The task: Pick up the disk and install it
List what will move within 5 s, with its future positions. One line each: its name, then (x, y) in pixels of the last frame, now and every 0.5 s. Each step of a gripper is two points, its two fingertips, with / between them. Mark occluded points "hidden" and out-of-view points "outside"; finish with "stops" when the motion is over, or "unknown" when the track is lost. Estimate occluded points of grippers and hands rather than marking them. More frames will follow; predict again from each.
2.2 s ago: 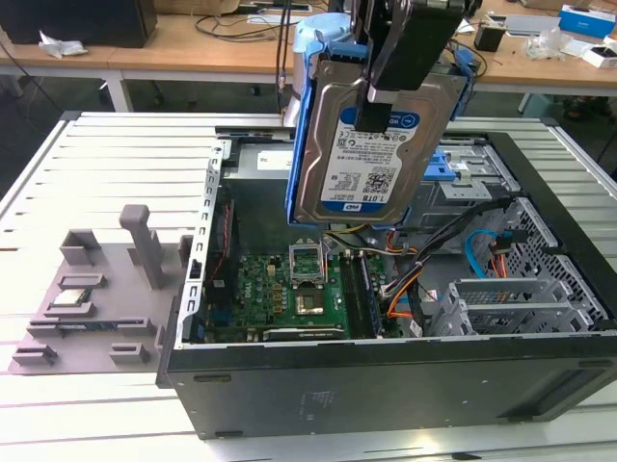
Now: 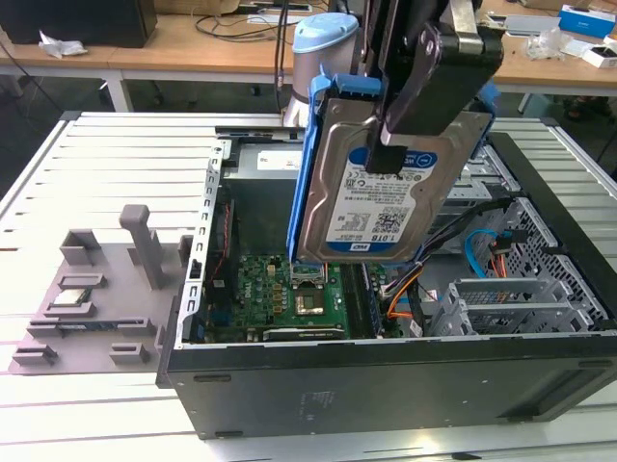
hard disk in blue caddy: (385, 173) (397, 184) (418, 190) (456, 190) (501, 190) (514, 190) (541, 190) (568, 192) (585, 194) (598, 196) (606, 197)
black two-finger gripper: (384, 171)/(382, 154) (397, 184)/(394, 166) (422, 192)/(418, 173) (468, 192)/(462, 173) (522, 192)/(514, 173) (536, 192)/(527, 173) (566, 192)/(557, 174) (598, 193)/(588, 174) outside outside outside

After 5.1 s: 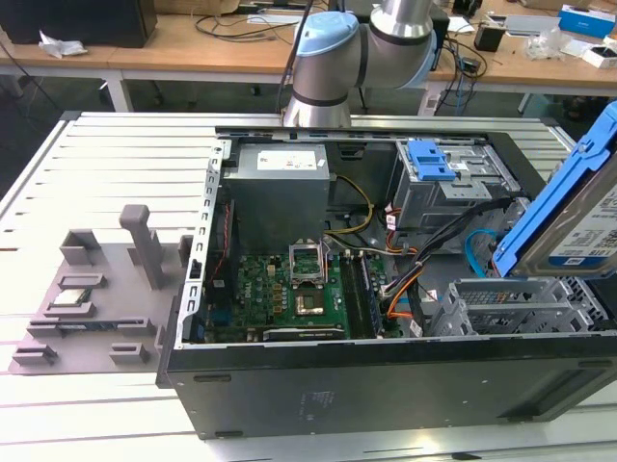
hard disk in blue caddy: (607, 197) (606, 198) (604, 199) (601, 199) (600, 198) (600, 198) (600, 198) (593, 204) (576, 216) (562, 227) (549, 237)
black two-finger gripper: outside outside outside outside outside outside outside outside (597, 224)/(587, 208) (589, 230)/(580, 214) (577, 241)/(568, 225)

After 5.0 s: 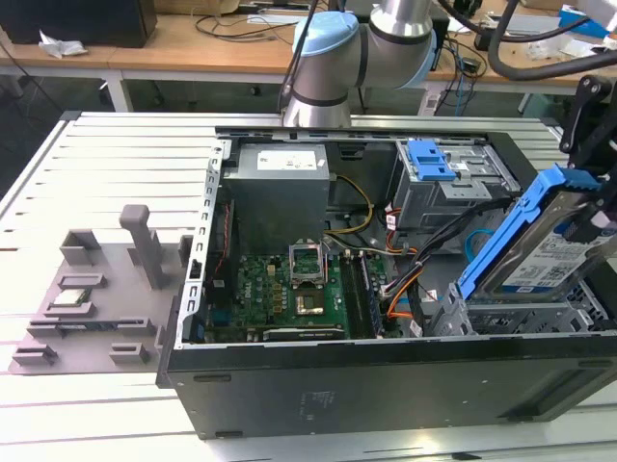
hard disk in blue caddy: (549, 237) (543, 243) (538, 250) (533, 256) (527, 262) (511, 287) (496, 310) stops
black two-finger gripper: (577, 241)/(568, 225) (571, 247)/(562, 232) (565, 254)/(556, 239) (559, 261)/(551, 247) (553, 268)/(545, 254) (552, 270)/(533, 245) (548, 265)/(528, 242) (541, 258)/(536, 251) stops

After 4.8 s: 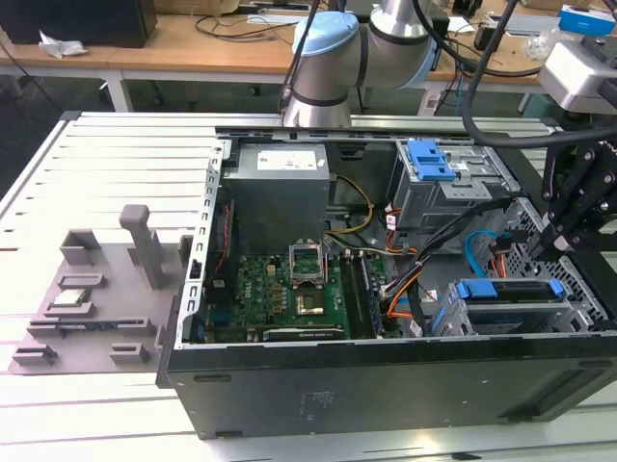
black two-finger gripper: (541, 258)/(536, 251) (543, 253)/(538, 246) (545, 248)/(540, 242) (548, 244)/(542, 237) (550, 240)/(544, 233) (549, 240)/(543, 233) (545, 238)/(537, 232) (536, 234)/(527, 230) (531, 232)/(521, 228) (531, 232)/(521, 228) (533, 236)/(515, 227)

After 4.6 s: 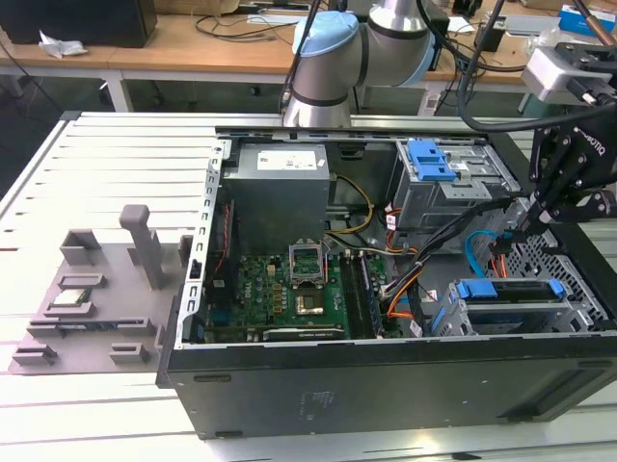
black two-finger gripper: (531, 232)/(521, 228) (533, 237)/(514, 227) (533, 242)/(509, 228) (532, 244)/(507, 232) (528, 248)/(503, 237) (526, 250)/(501, 240) (525, 250)/(501, 241) (523, 249)/(505, 242) (522, 248)/(506, 243) (524, 247)/(507, 241) (528, 245)/(507, 239)

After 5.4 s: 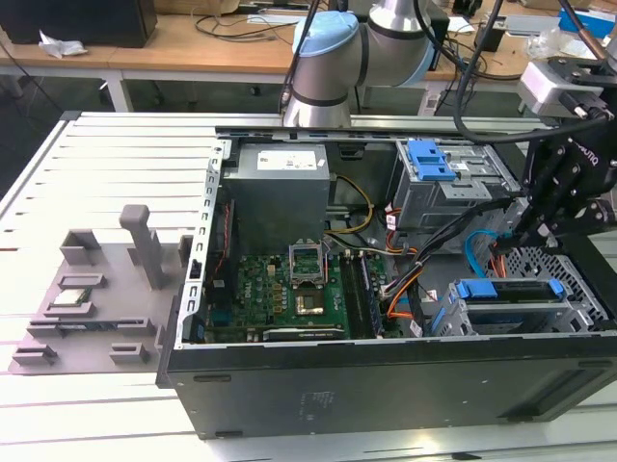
black two-finger gripper: (528, 244)/(508, 239) (525, 242)/(513, 239) (526, 241)/(513, 237) (531, 243)/(510, 235) (526, 244)/(506, 236) (522, 246)/(502, 238) (517, 247)/(499, 239) (513, 245)/(502, 242) (515, 250)/(504, 246) (518, 254)/(508, 250) (526, 264)/(515, 260)

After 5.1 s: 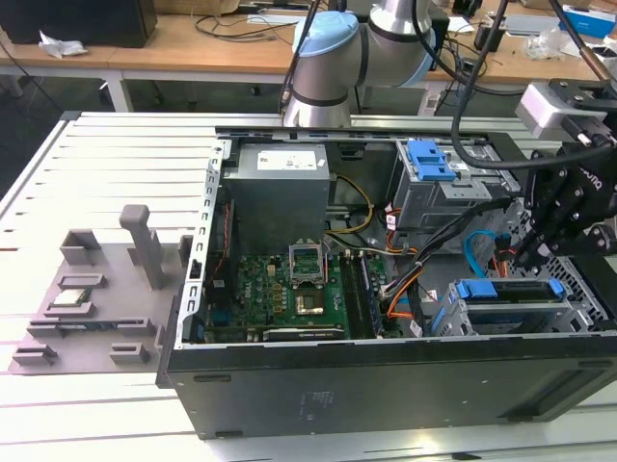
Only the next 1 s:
black power connector with orange wires: (507, 256) (513, 262) (516, 266)
black two-finger gripper: (527, 266)/(517, 262) (532, 274)/(522, 270) (535, 279)/(524, 275)

